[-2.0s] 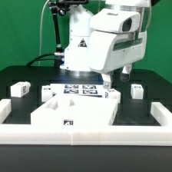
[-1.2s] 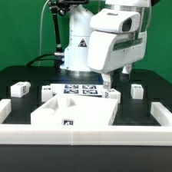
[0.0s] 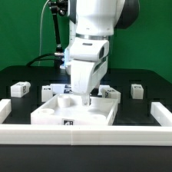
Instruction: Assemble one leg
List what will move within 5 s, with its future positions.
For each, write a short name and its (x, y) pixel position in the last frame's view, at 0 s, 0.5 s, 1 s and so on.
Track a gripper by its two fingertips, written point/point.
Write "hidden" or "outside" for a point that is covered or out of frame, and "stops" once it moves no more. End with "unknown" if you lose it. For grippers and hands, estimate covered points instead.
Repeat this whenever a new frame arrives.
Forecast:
white square tabletop: (77, 110) (77, 110) (76, 111) (75, 111) (81, 112) (92, 112) (105, 114) (118, 114) (128, 115) stops
gripper: (87, 105)/(93, 96) (87, 108)/(92, 100) (89, 105)/(90, 103) (89, 105)/(90, 104) (87, 105)/(87, 104) (93, 106)/(93, 105) (99, 106)/(98, 105) (118, 108)/(118, 107) (122, 108)/(121, 106) (124, 112)/(120, 103) (125, 107)/(122, 98)

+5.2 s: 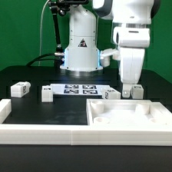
gripper: (126, 95)/(124, 88) (125, 87)/(127, 81) (119, 85)/(133, 82) (123, 84)/(145, 82) (124, 84)/(147, 82) (124, 83)/(147, 82) (128, 81)/(150, 80) (127, 81)/(149, 80) (127, 85)/(148, 84) (126, 90)/(146, 90) (129, 91)/(145, 91)

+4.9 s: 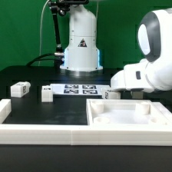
white table leg with tags: (137, 91) (138, 91) (139, 81) (140, 71) (143, 66) (146, 65) (148, 67) (152, 72) (156, 78) (160, 84) (165, 94)
gripper: (127, 91)/(147, 91) (133, 91)/(141, 91) (134, 83)/(143, 83) (134, 66)/(144, 65) (137, 75)/(147, 74) (139, 69)/(150, 68) (142, 67)/(153, 66) (142, 72)/(153, 71) (147, 78)/(159, 77) (153, 84)/(165, 83) (159, 93)/(170, 92)

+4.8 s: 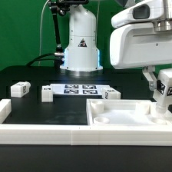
white table leg with tags: (166, 90) (164, 98) (164, 100) (163, 100) (162, 100) (161, 101) (160, 102) stops
gripper: (159, 90)/(170, 88) (158, 97)/(170, 95) (158, 98)/(170, 96) (157, 98)/(170, 96) (155, 98)/(168, 96) (154, 99)/(166, 98) (152, 102)/(165, 101) (145, 103)/(170, 100) (143, 102)/(170, 99) (147, 94)/outside (146, 96)/outside

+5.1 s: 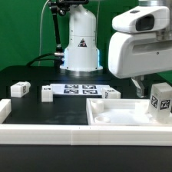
white table leg with tags: (160, 103) (160, 103) (160, 103) (159, 103) (159, 102) (158, 102) (158, 103) (157, 103) stops
gripper: (146, 96)/outside (149, 98)/outside (155, 97)/(168, 94) (152, 95)/(168, 95) (152, 94)/(167, 97) (154, 93)/(166, 97) (155, 93)/(166, 98) (144, 93)/outside (142, 96)/outside (143, 98)/outside (144, 99)/outside

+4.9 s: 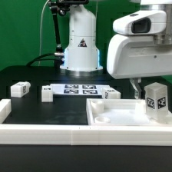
white table leg with tags: (157, 103) (157, 102) (161, 103) stops
gripper: (144, 99)/outside (152, 98)/(166, 97) (154, 98)/(169, 99) (153, 97)/(168, 100) (154, 96)/(166, 101) (149, 94)/outside (147, 97)/outside (148, 99)/outside (146, 101)/outside (149, 100)/outside (155, 100)/(169, 99)

